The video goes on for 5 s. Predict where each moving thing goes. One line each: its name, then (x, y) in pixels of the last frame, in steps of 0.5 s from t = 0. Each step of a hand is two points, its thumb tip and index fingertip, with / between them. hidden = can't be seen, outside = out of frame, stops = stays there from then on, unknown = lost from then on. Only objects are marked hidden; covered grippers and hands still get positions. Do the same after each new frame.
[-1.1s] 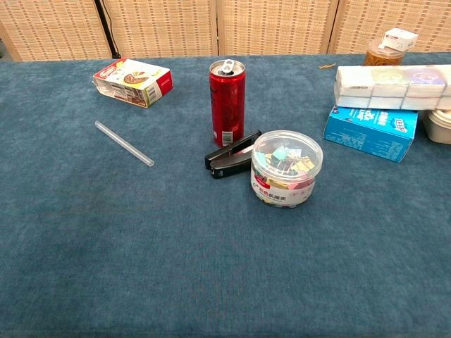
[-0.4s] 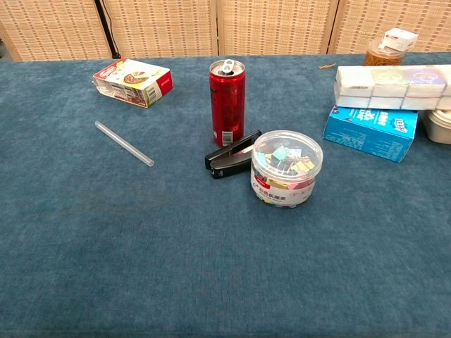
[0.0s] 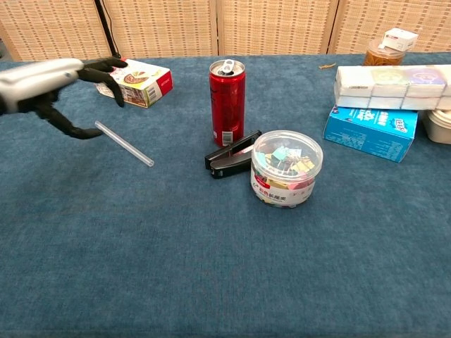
clear plastic straw: (125, 144) (125, 144) (125, 144) (126, 143) (125, 138) (123, 92) (122, 21) (192, 1) (210, 2) (216, 12) (223, 18)
five-fingered robot hand: (101, 132)/(121, 105) (131, 144)/(144, 131) (138, 158)/(149, 146) (142, 160)/(152, 153) (144, 155)/(151, 150) outside outside outside outside (217, 0)/(221, 0) (222, 0)/(226, 0)

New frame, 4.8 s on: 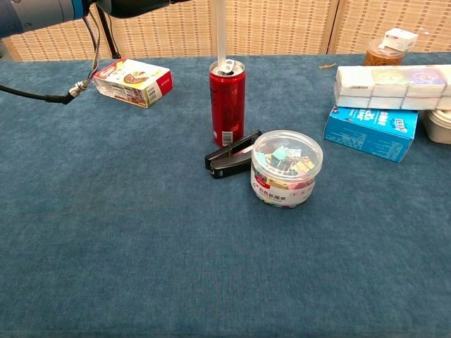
clear plastic straw: (221, 17) (226, 19) (232, 21) (234, 23) (234, 28) (234, 39) (231, 50) (228, 74) (226, 93) stops
five-fingered robot hand: (220, 0)/(223, 0) (226, 0)/(230, 0) (234, 0)/(237, 0) (236, 0)/(239, 0) (236, 0)/(239, 0) (237, 2)/(240, 1) (233, 11)/(236, 7) (229, 20)/(236, 13) (219, 10)/(231, 6) (155, 0)/(168, 0) outside

